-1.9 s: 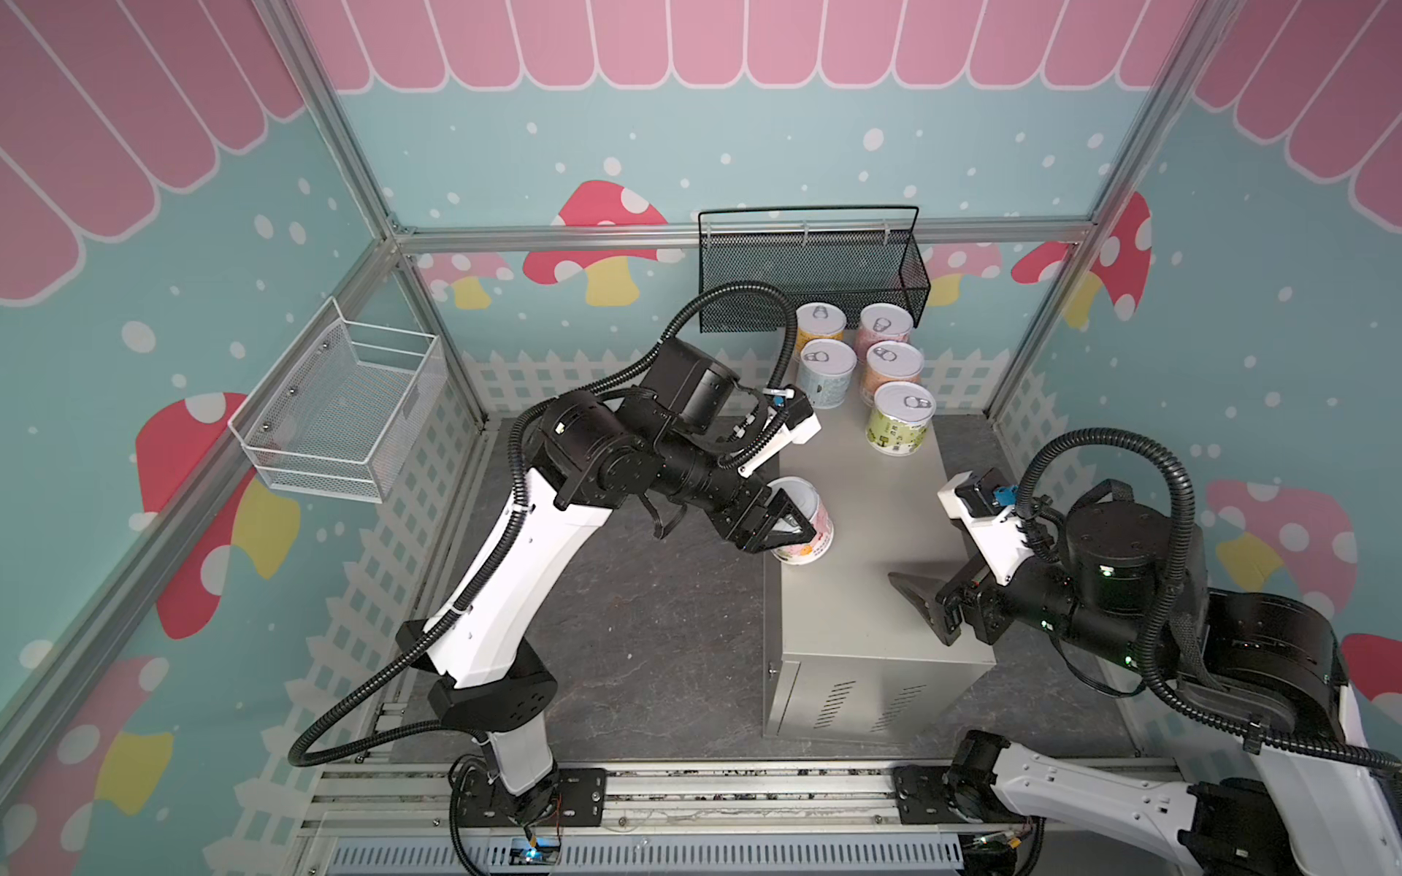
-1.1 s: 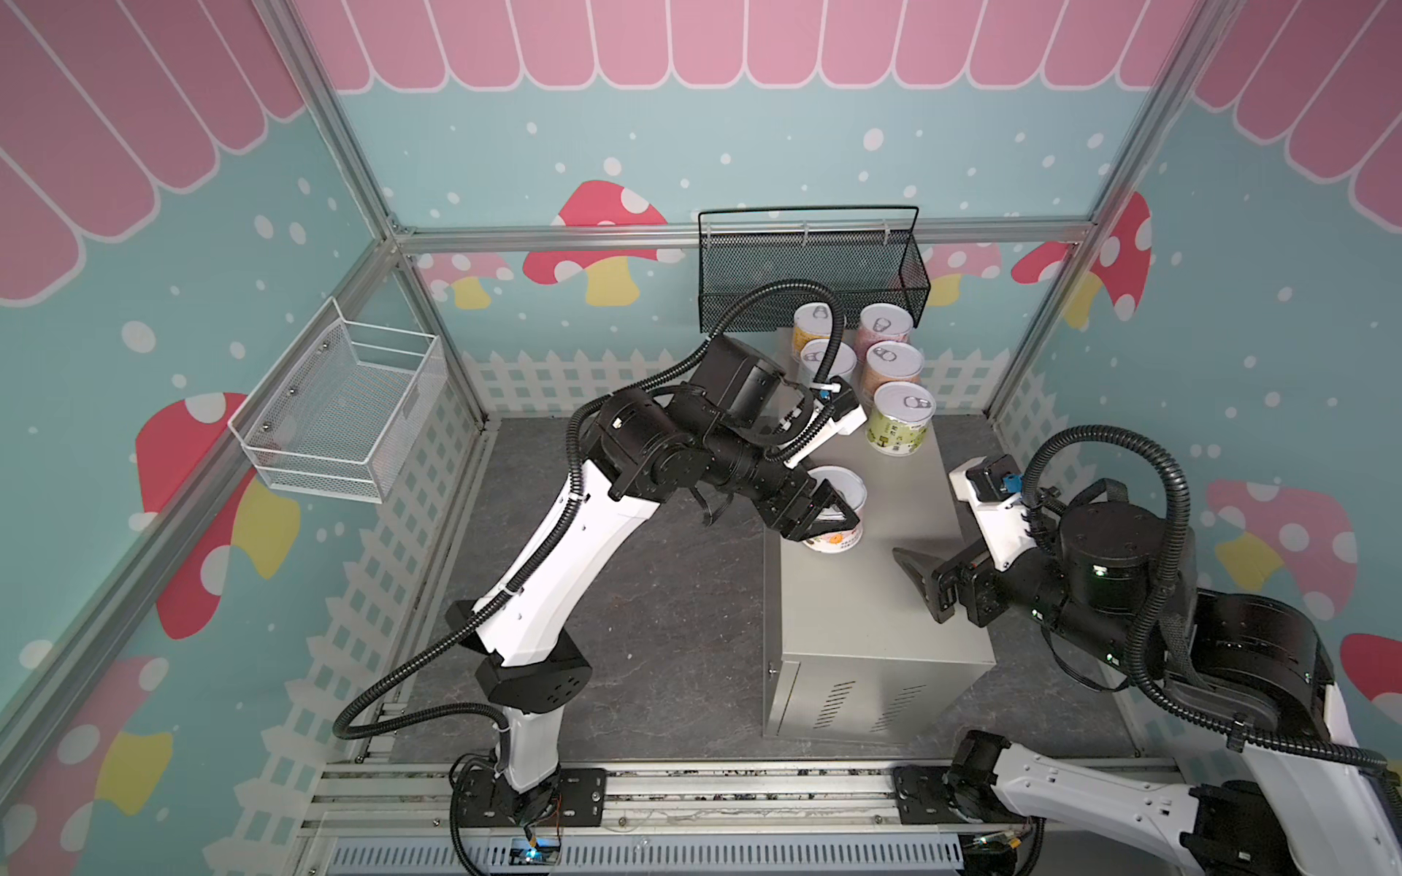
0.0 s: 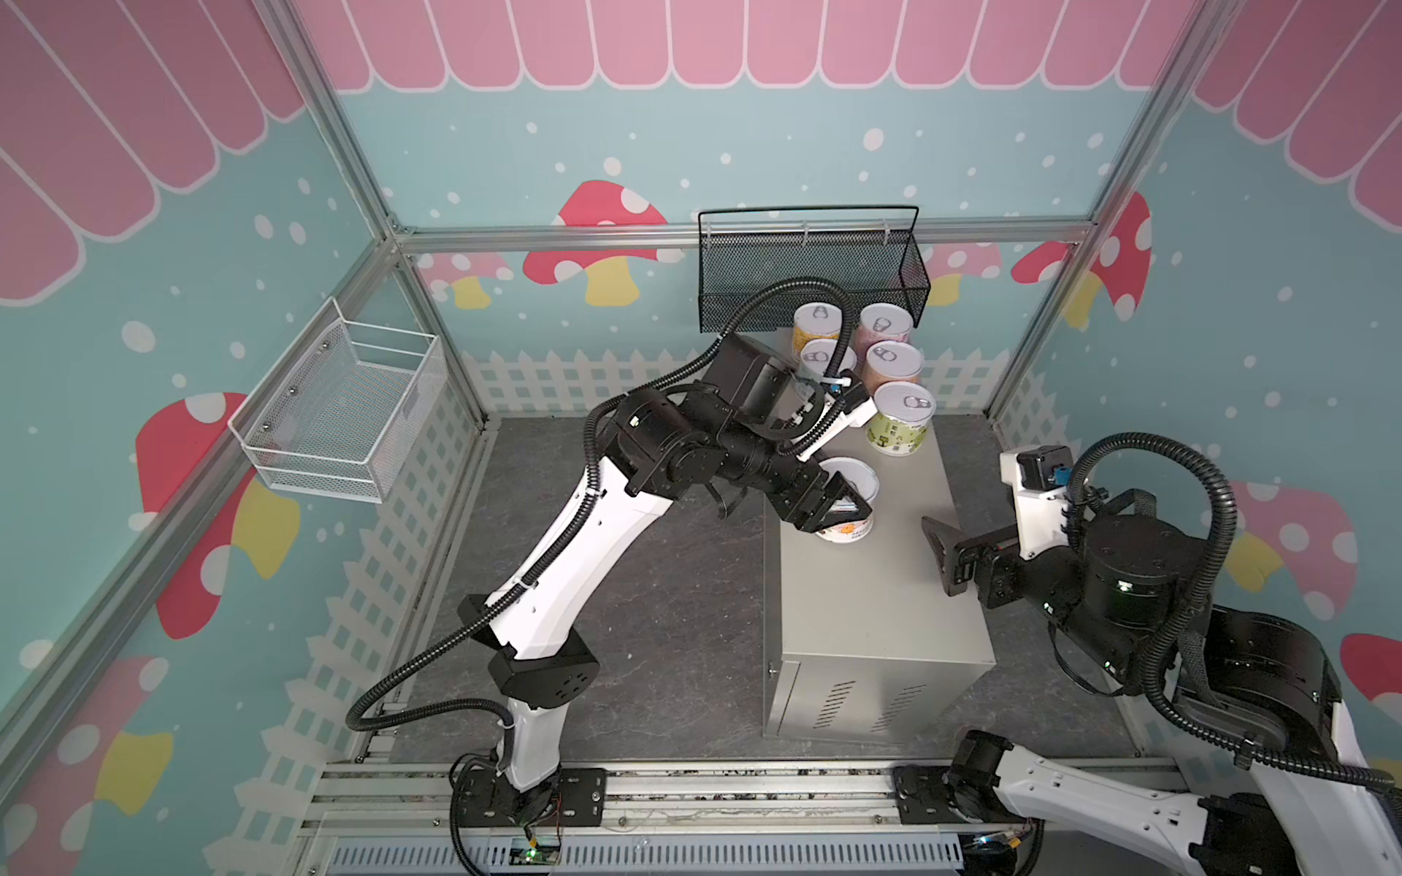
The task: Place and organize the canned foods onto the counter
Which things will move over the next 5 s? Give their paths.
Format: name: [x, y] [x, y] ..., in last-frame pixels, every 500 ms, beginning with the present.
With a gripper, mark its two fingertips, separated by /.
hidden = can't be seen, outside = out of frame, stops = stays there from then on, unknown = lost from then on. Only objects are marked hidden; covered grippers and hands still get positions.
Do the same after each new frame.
pink fruit-label can: [843, 499] [847, 497] [847, 495] [846, 495] [845, 494] [842, 482] [837, 451] [833, 427] [834, 417] stops
robot's left gripper: [833, 473]/[862, 510] [834, 471]/[866, 511] [818, 479]/[860, 528] [799, 486]/[839, 540] [811, 478]/[848, 526] [817, 468]/[850, 509] [812, 439]/[844, 473] [806, 418]/[839, 447] [808, 408]/[841, 436] stops
robot's right gripper: [924, 519]/[1004, 494] [928, 520]/[1008, 495] [927, 523]/[1007, 498] [923, 525]/[1001, 500] [910, 533]/[985, 504] [916, 541]/[992, 516] [921, 545]/[998, 523] stops

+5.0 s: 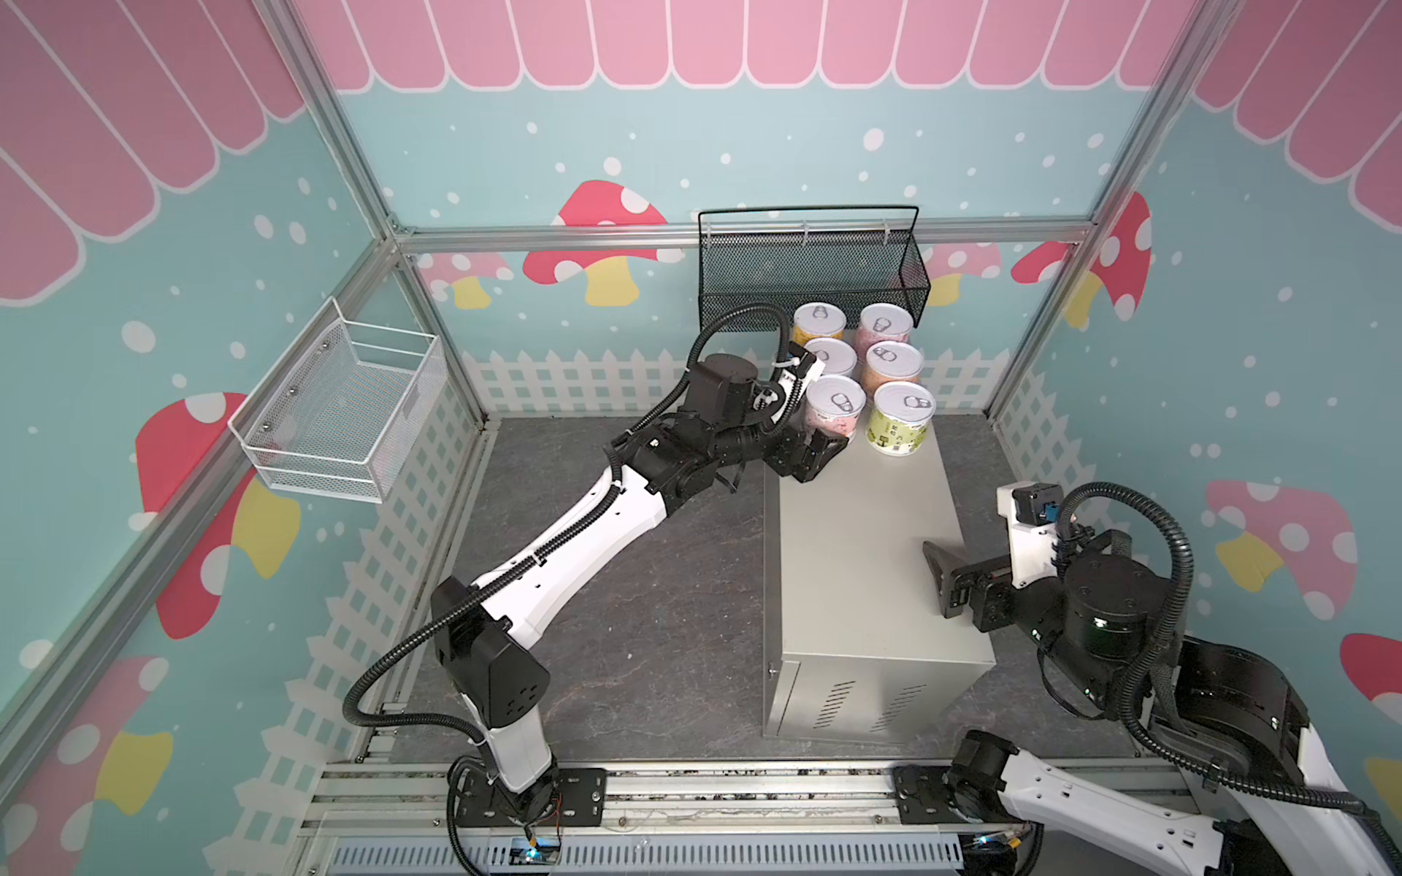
robot's left gripper: [800, 406]/[844, 441] [764, 424]/[812, 461] [740, 420]/[791, 453] [746, 410]/[797, 440] [747, 406]/[799, 434] [749, 404]/[800, 432] [746, 403]/[798, 431] [701, 423]/[757, 449] [693, 427]/[749, 453] [697, 433]/[752, 460] [706, 450]/[757, 483]
robot's right gripper: [925, 544]/[1003, 523] [918, 537]/[995, 515] [920, 537]/[997, 514] [919, 541]/[995, 518] [918, 542]/[994, 519] [920, 544]/[996, 520] [919, 543]/[995, 520] [884, 522]/[960, 495] [896, 438]/[984, 402] [906, 368]/[992, 335] [899, 438]/[966, 406]

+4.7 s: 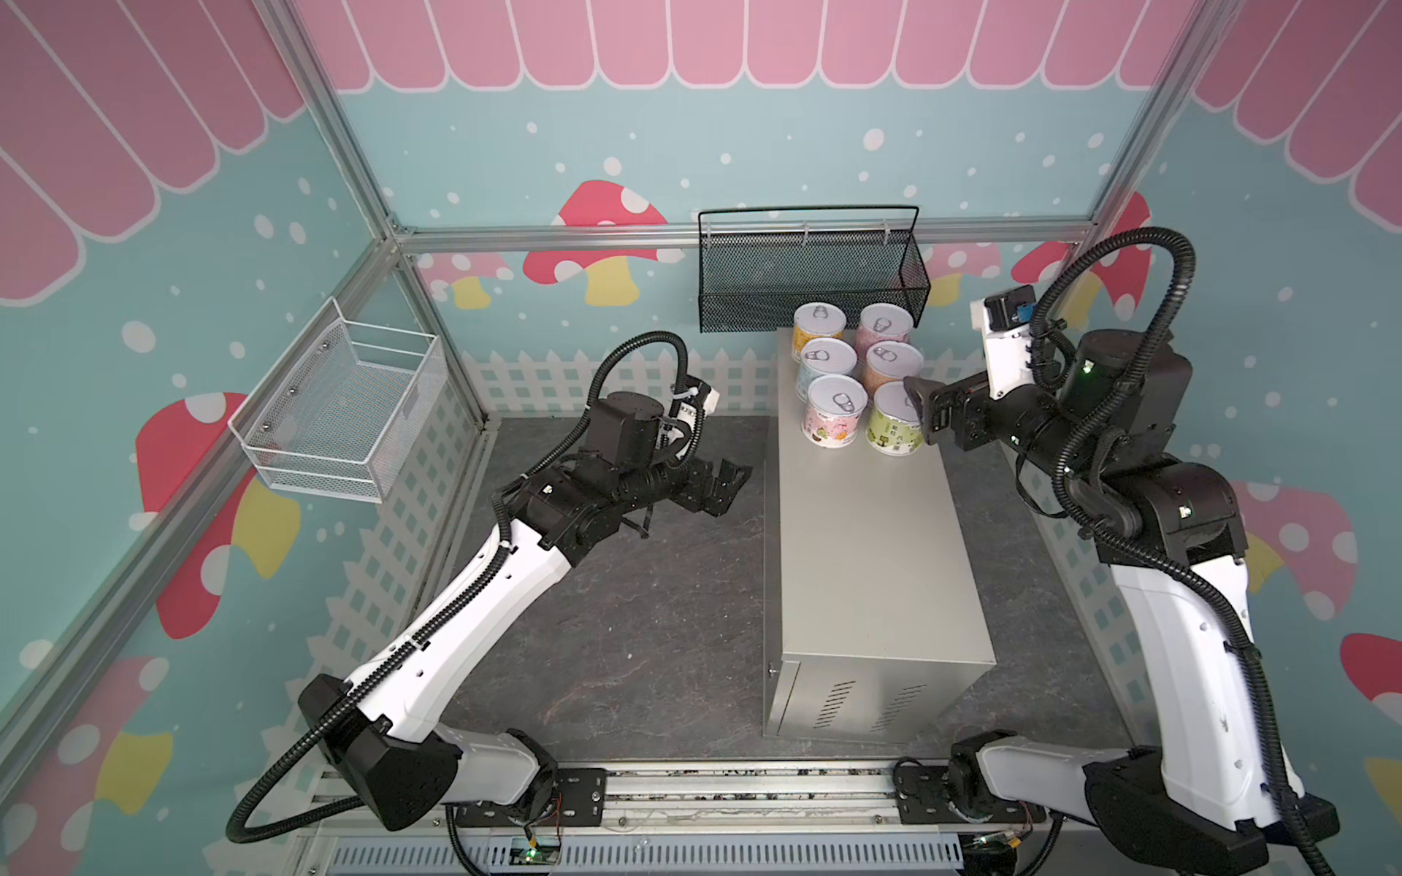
robot's left gripper: [694, 443]/[748, 471] [722, 458]/[769, 496] [733, 460]/[779, 501] stops
robot's right gripper: [907, 382]/[984, 352] [889, 448]/[952, 417] [887, 450]/[949, 422] [881, 449]/[939, 422] [877, 445]/[935, 419] [881, 443]/[940, 418] [877, 443]/[935, 418] [874, 437]/[931, 413] [877, 435]/[935, 413] [878, 437]/[936, 414] [906, 405]/[973, 374]

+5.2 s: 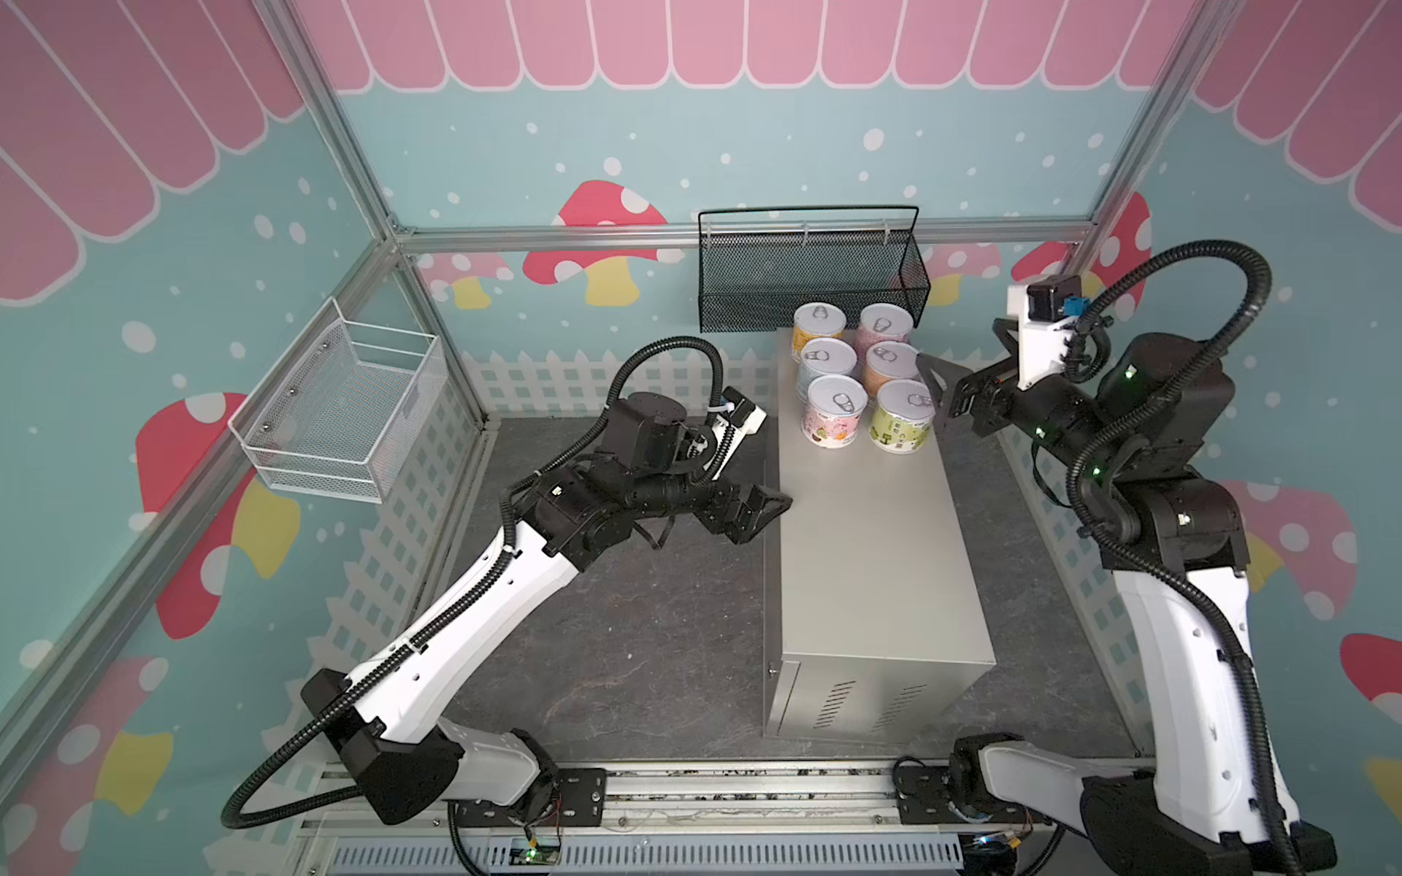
robot's left gripper: [742, 460]/[788, 503] [710, 447]/[764, 488] [612, 446]/[672, 459] [640, 455]/[691, 475] [673, 400]/[726, 414] [718, 368]/[770, 375] [729, 355]/[782, 359] [732, 350]/[784, 352] stops
robot's right gripper: [921, 357]/[993, 326] [997, 327]/[1066, 321] [992, 368]/[1039, 366] [938, 342]/[978, 334] [917, 343]/[958, 339] [936, 359]/[987, 358] [964, 378]/[1028, 368] [966, 400]/[1033, 380] stops

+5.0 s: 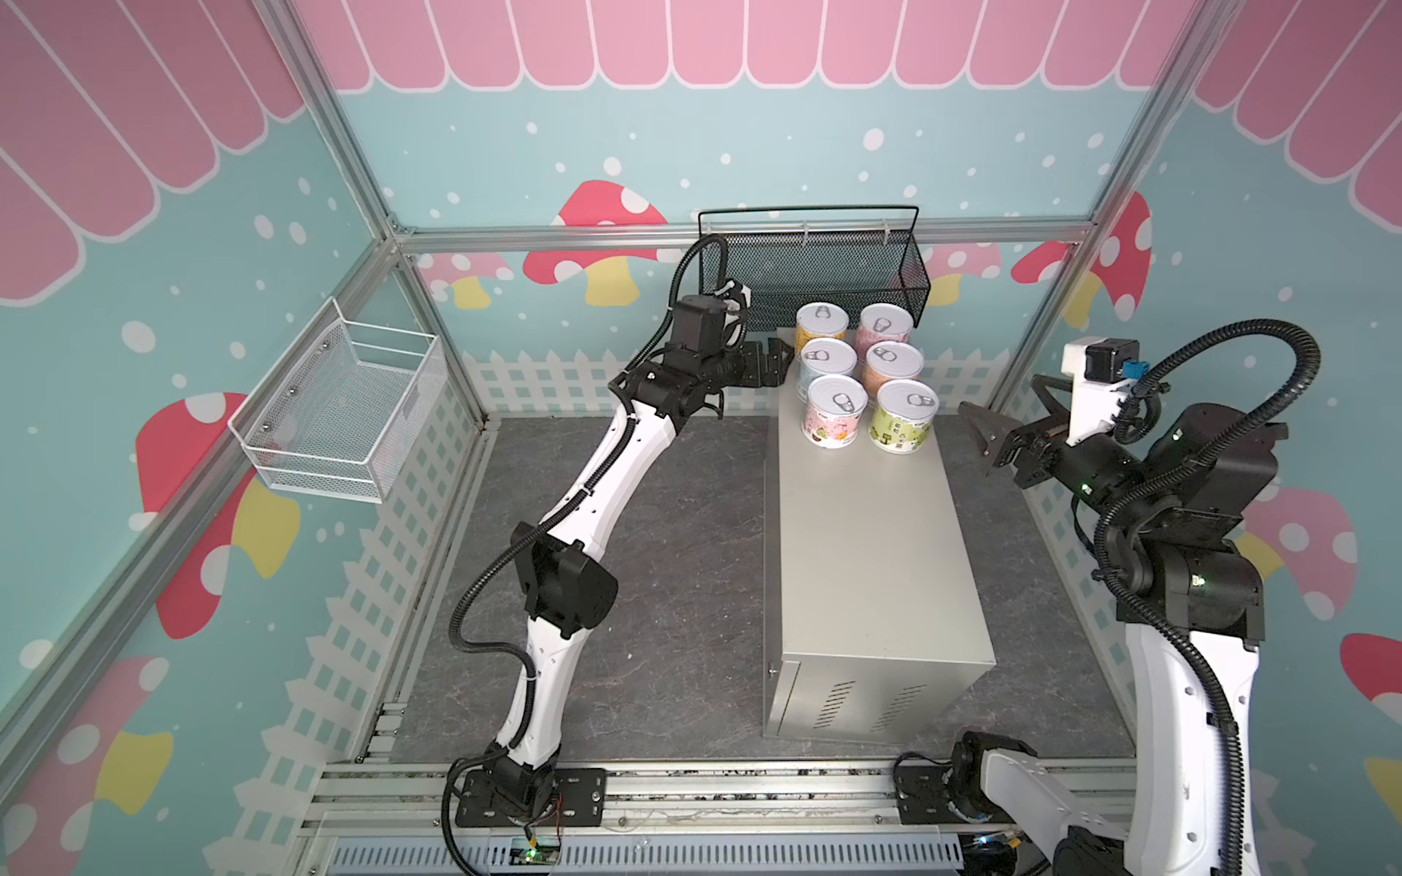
robot's left gripper: [741, 351]/[792, 352] [742, 351]/[794, 353] [740, 356]/[791, 357] [735, 365]/[787, 366] [736, 370]/[788, 371] [738, 372]/[791, 374] [743, 374]/[795, 377] [744, 375]/[796, 378] [738, 387]/[791, 391] [728, 408]/[782, 415] [661, 451]/[720, 468]

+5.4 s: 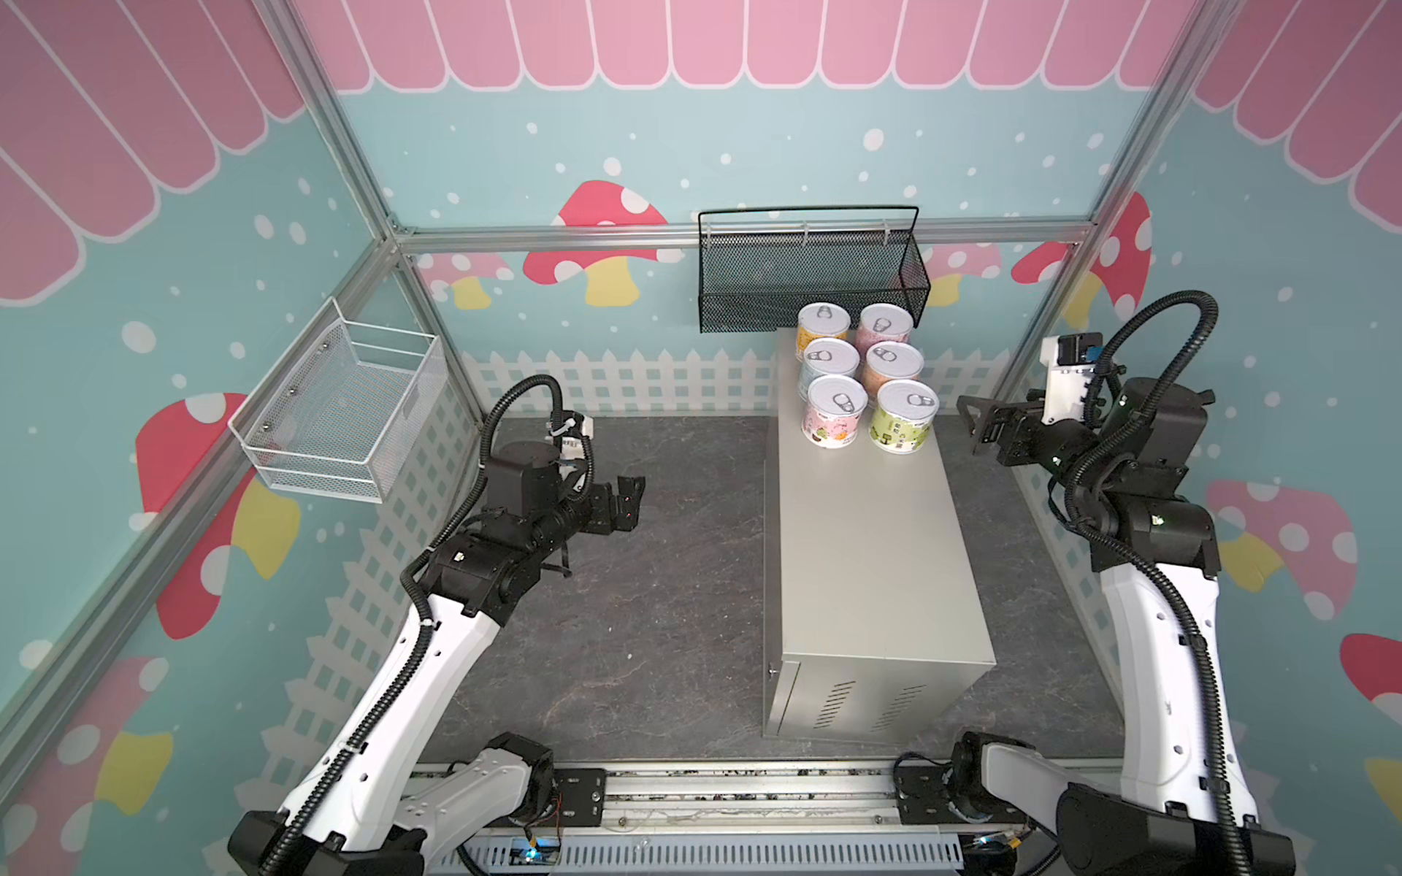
robot's left gripper: [580, 475]/[642, 481] [616, 487]/[669, 502] [700, 508]/[738, 548] [702, 509]/[740, 551] [688, 503]/[732, 543] [675, 514]/[722, 550] [653, 518]/[705, 550] [556, 501]/[616, 504] [533, 517]/[590, 513] [542, 516]/[596, 512] [533, 524]/[588, 517]
robot's right gripper: [961, 400]/[1027, 395] [935, 426]/[992, 419] [929, 430]/[984, 423] [927, 431]/[982, 423] [939, 422]/[999, 417] [941, 387]/[999, 382] [935, 380]/[989, 378] [935, 446]/[987, 450] [927, 511]/[982, 515] [923, 525]/[980, 525] [910, 547]/[966, 542]

